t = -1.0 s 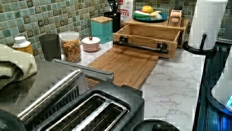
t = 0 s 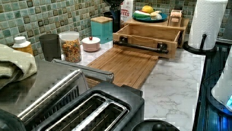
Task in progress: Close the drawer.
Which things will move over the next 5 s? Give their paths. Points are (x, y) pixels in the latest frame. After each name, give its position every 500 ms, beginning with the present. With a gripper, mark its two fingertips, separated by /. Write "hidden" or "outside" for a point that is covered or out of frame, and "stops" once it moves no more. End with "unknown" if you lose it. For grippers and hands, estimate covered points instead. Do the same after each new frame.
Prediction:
wooden drawer with black handle: (148, 40) (148, 40) (148, 40) (148, 40) (148, 40) (149, 39) (151, 37) (153, 34) (156, 31) stops
black robot gripper: (116, 21)/(118, 21) (121, 31)/(124, 31) (126, 42)/(129, 42) (126, 49)/(129, 49) (128, 50)/(131, 50) (129, 47)/(132, 47) (131, 45)/(134, 45) (135, 41)/(138, 41) (140, 37)/(142, 37) stops

